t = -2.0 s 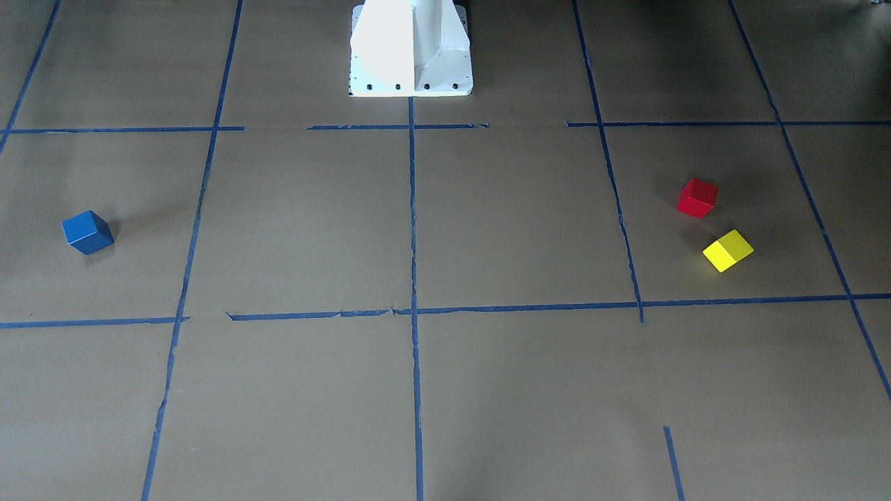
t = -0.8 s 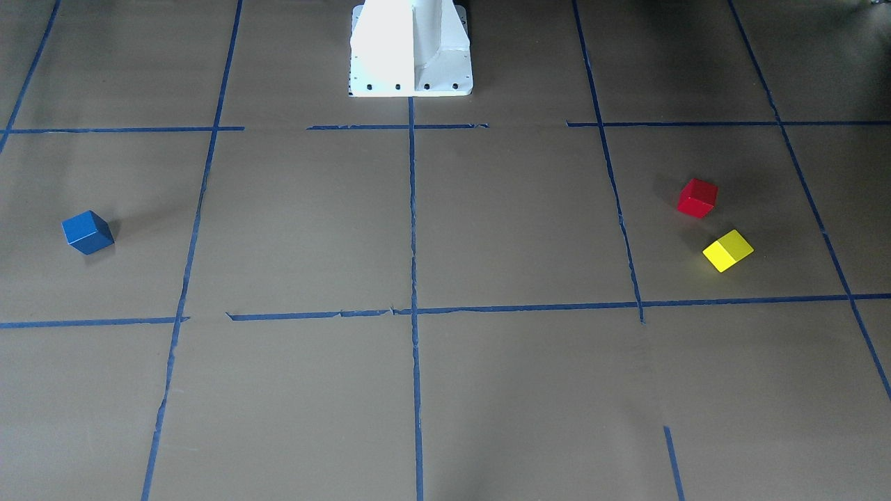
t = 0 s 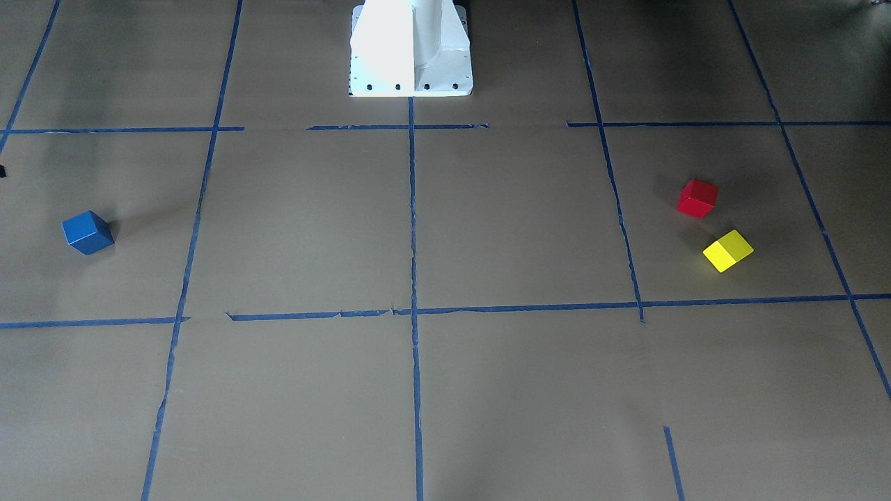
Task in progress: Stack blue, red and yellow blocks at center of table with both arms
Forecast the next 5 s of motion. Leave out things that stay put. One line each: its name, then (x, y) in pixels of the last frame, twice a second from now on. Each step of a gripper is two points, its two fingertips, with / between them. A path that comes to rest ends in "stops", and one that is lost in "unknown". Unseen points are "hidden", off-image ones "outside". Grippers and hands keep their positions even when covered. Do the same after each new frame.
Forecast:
blue block: (88, 232) (88, 232) (88, 232) (98, 231) (113, 228) (129, 225) (250, 214) (366, 205) hidden hidden hidden
robot's right gripper: outside (66, 204)/(11, 229) (102, 207)/(51, 231) (105, 211)/(54, 234) (123, 222)/(78, 245) (139, 224)/(110, 238) (283, 205)/(254, 214) (405, 211)/(377, 212) (424, 219)/(397, 219) (429, 218)/(402, 218) (432, 218)/(404, 218)

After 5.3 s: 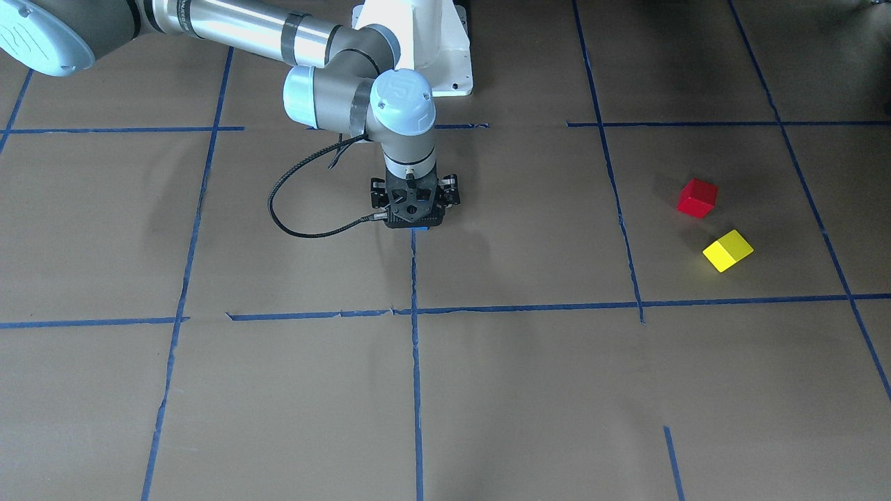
red block: (697, 198) (697, 198) (697, 198) (697, 198) (696, 198) (695, 198) (643, 200) (578, 200) (508, 199) (437, 198) (414, 198)
robot's left gripper: outside/(888, 112) (876, 148)/(826, 138) (768, 187)/(721, 168) (738, 201)/(696, 179) (719, 209)/(679, 187) (706, 210)/(675, 193) (655, 209)/(631, 200) (513, 200)/(486, 195) (432, 196)/(402, 194) (426, 204)/(397, 202) (427, 206)/(398, 204)
robot's right gripper: (442, 214)/(398, 216) (424, 199)/(373, 204) (340, 160)/(289, 167) (326, 153)/(275, 160) (326, 154)/(275, 161) (326, 155)/(275, 162) (323, 156)/(271, 162) (264, 168)/(211, 176) (224, 176)/(169, 184) stops

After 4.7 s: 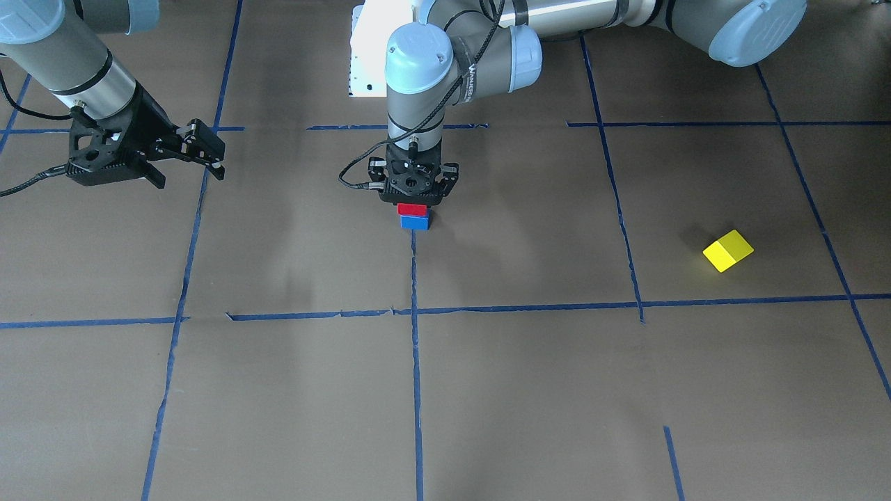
robot's left gripper: (426, 205)/(397, 203) (427, 206)/(398, 203) (429, 206)/(398, 203) (435, 201)/(385, 196) (483, 184)/(430, 175) (616, 201)/(562, 183) (734, 246)/(682, 216) (764, 277)/(720, 245) (771, 267)/(729, 237) (768, 267)/(727, 236) (758, 267)/(719, 234)

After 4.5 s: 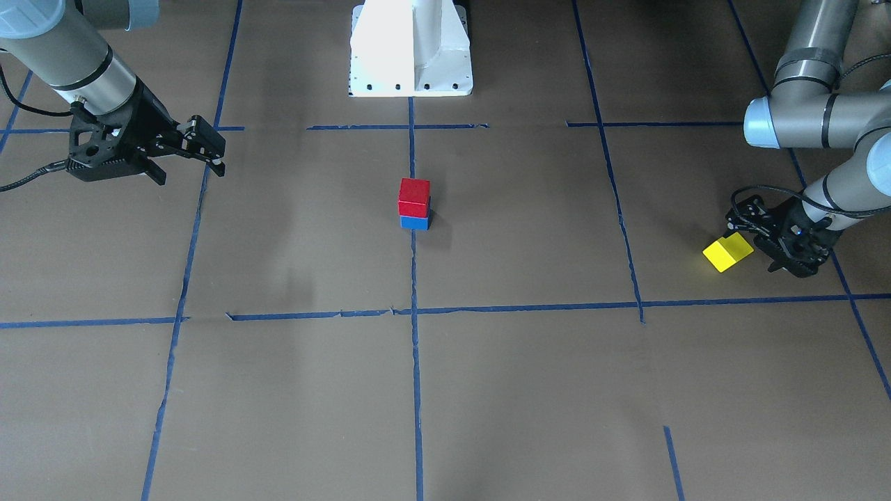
yellow block: (728, 250) (728, 250) (727, 250) (717, 247) (703, 242) (689, 237) (561, 218) (479, 196) (439, 182) (422, 174) (410, 169)
robot's left gripper: (768, 267)/(727, 236) (758, 267)/(719, 234) (744, 262)/(707, 230) (733, 257)/(698, 225) (724, 253)/(700, 231) (696, 248)/(673, 229) (571, 227)/(545, 213) (481, 202)/(452, 194) (445, 179)/(415, 173) (429, 174)/(400, 169) (425, 176)/(395, 172)
robot's right gripper: (221, 173)/(167, 182) (221, 175)/(166, 182) (221, 175)/(167, 183) (222, 174)/(167, 182) (222, 174)/(168, 182) (222, 170)/(167, 179) (206, 166)/(152, 174) (196, 168)/(140, 176) stops

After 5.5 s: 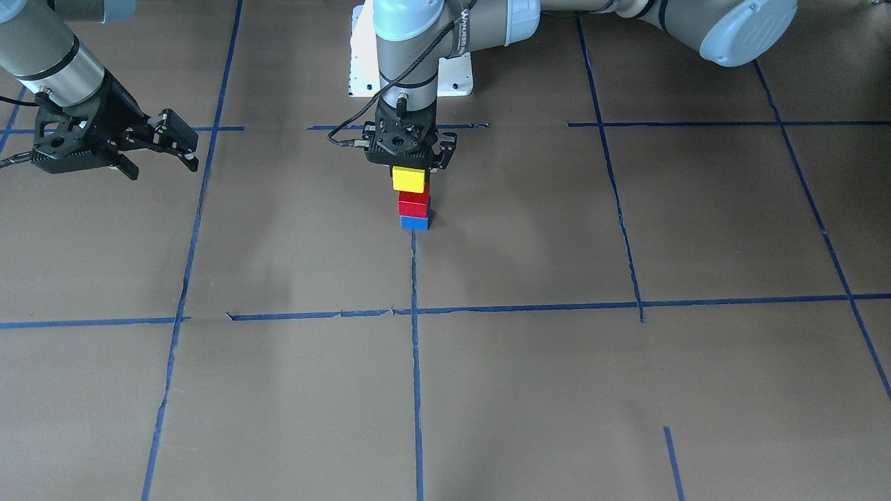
robot's left gripper: (425, 180)/(395, 176) (425, 183)/(395, 178) (426, 188)/(395, 184) (440, 190)/(388, 182) (506, 163)/(452, 151) (675, 133)/(620, 118) (865, 120)/(806, 103) outside outside stops
robot's right gripper: (194, 168)/(139, 176) (195, 168)/(139, 176) (195, 168)/(140, 176) (195, 168)/(140, 176) (176, 171)/(120, 177) (66, 173)/(6, 179) outside outside outside outside outside

